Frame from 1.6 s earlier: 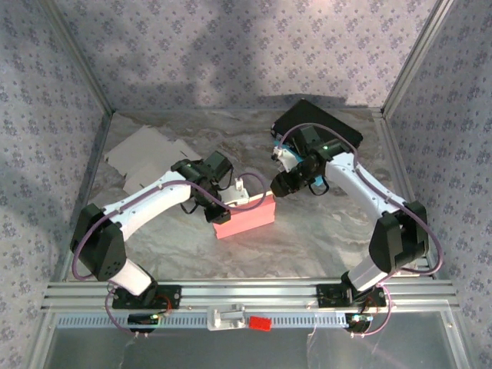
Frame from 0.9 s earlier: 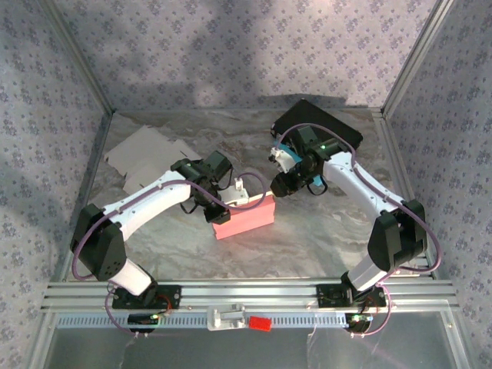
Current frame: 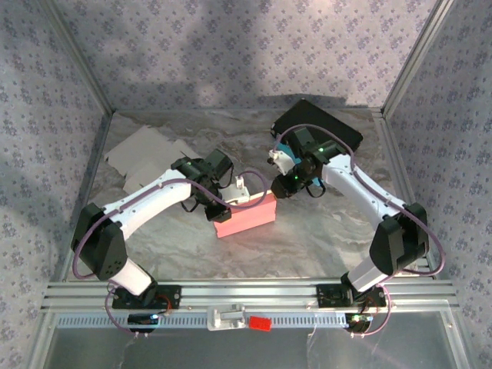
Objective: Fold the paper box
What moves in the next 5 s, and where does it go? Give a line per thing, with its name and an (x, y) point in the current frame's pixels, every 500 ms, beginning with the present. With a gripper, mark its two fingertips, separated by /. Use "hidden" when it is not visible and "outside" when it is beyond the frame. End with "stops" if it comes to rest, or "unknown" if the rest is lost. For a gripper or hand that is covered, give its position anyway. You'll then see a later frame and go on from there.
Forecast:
robot's left gripper: (225, 213)/(227, 218) (225, 214)/(227, 218) (225, 214)/(227, 218) (226, 214)/(227, 218) (225, 212)/(227, 217) (225, 211)/(227, 216) (225, 201)/(231, 212) (216, 195)/(226, 206) (197, 211)/(206, 217) (201, 209)/(210, 216) (206, 209)/(213, 214)

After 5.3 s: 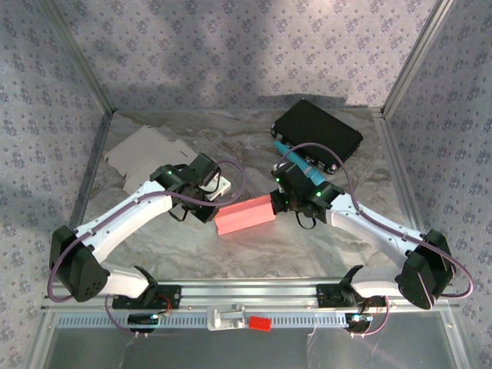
robot's left gripper: (209, 211)/(212, 214) (211, 212)/(212, 213) (214, 213)/(214, 213) (215, 213)/(215, 213) (215, 210)/(216, 210) (216, 207)/(216, 207) (216, 208)/(216, 208) (216, 212)/(217, 212) stops
robot's right gripper: (277, 198)/(277, 198) (277, 198)/(277, 198) (277, 197)/(278, 197) (278, 196)/(278, 196) (278, 196)/(278, 196) (278, 196)/(278, 196) (278, 196)/(278, 196) (278, 196)/(278, 196) (275, 193)/(291, 199) (278, 186)/(287, 204) (280, 195)/(284, 206)

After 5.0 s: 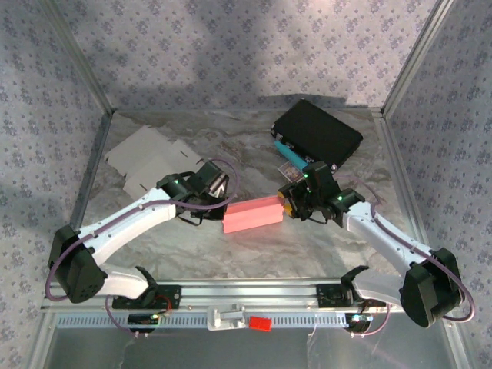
pink paper box: (253, 214) (253, 214) (252, 214) (252, 214) (252, 214) (253, 214) (253, 214) (253, 214) (256, 215) (262, 216) (269, 217)
robot's left gripper: (220, 213)/(220, 213) (214, 212)/(224, 212) (210, 211)/(219, 205) (217, 214)/(222, 210) (220, 215)/(223, 213) (220, 215)/(222, 213) (220, 215)/(222, 213) (220, 215)/(222, 213) (221, 215)/(223, 214) (238, 224)/(240, 224) (239, 225)/(249, 224)
robot's right gripper: (280, 195)/(284, 206) (281, 197)/(284, 205) (281, 197)/(284, 205) (281, 197)/(284, 205) (281, 197)/(284, 205) (284, 191)/(290, 203) (285, 198)/(289, 206) (285, 201)/(288, 207) (284, 203)/(287, 208) (303, 219)/(306, 223) (310, 227)/(318, 235)

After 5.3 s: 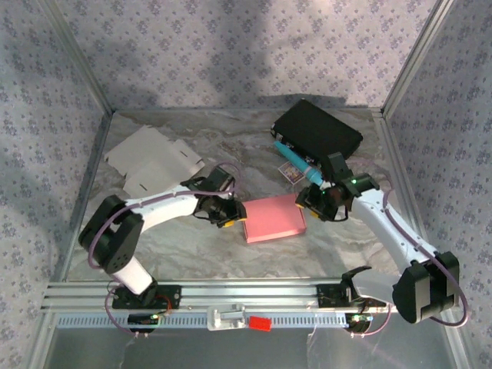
pink paper box: (273, 218) (288, 216) (319, 212) (330, 211) stops
white cardboard box blank: (153, 165) (153, 165) (153, 165) (153, 165) (153, 165) (158, 166) (183, 175) (214, 188) stops
robot's left gripper: (234, 223)/(244, 218) (255, 220)/(260, 218) (291, 210)/(295, 208) (293, 211)/(302, 208) (219, 181)/(228, 176) (153, 177)/(160, 171) (188, 194)/(193, 190) (213, 188)/(219, 182) (176, 200)/(182, 190) (185, 209)/(189, 201) (185, 207)/(191, 199)
robot's right gripper: (299, 205)/(310, 213) (301, 194)/(313, 200) (317, 199)/(328, 205) (321, 198)/(333, 205) (293, 187)/(306, 192) (253, 183)/(265, 189) (259, 185)/(270, 192) (264, 198)/(274, 207) (268, 193)/(277, 201) (257, 195)/(267, 202) (248, 202)/(256, 210)

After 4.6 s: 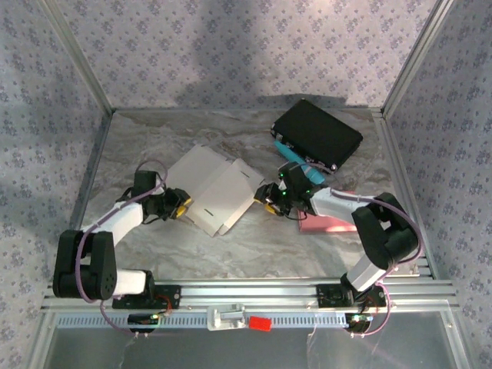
white cardboard box blank: (214, 188) (214, 188) (215, 188) (216, 186) (216, 184) (224, 156) (242, 171) (242, 188) (238, 187) (234, 178) (234, 178)
robot's left gripper: (185, 208)/(189, 200) (186, 202)/(191, 194) (189, 201)/(194, 194) (190, 202)/(195, 196) (189, 201)/(195, 195) (169, 159)/(177, 152) (167, 149)/(173, 142) (174, 182)/(181, 175) (171, 193)/(178, 187) (176, 195)/(183, 192) (185, 195)/(193, 196)
robot's right gripper: (256, 199)/(265, 206) (247, 200)/(255, 208) (242, 199)/(249, 207) (243, 197)/(246, 202) (245, 197)/(245, 197) (238, 155)/(238, 155) (235, 132)/(235, 132) (232, 150)/(232, 150) (220, 156)/(220, 156) stops

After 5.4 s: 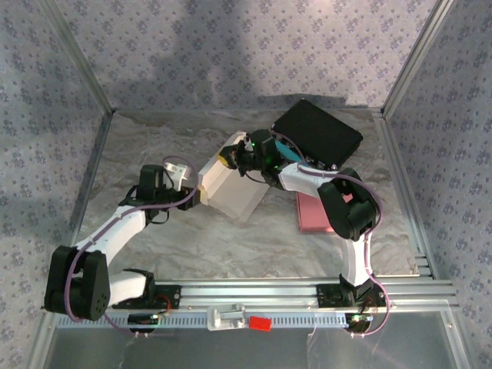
white cardboard box blank: (234, 178) (234, 177) (234, 177) (234, 177) (234, 177) (234, 178) (234, 179) (234, 183) (234, 184) (234, 175) (233, 168)
robot's left gripper: (193, 192)/(200, 194) (197, 191)/(205, 193) (197, 190)/(206, 192) (198, 191)/(207, 193) (198, 191)/(206, 192) (196, 190)/(204, 190) (197, 187)/(204, 186) (198, 184)/(203, 184) (201, 181)/(201, 181) (198, 169)/(199, 169) (202, 162)/(202, 162)
robot's right gripper: (218, 155)/(218, 155) (218, 156)/(218, 156) (218, 156)/(218, 156) (218, 157)/(218, 157) (216, 158)/(217, 158) (215, 159)/(215, 159) (215, 157)/(215, 157) (216, 157)/(216, 158) (219, 157)/(219, 157) (230, 153)/(236, 162) (256, 127)/(265, 136)

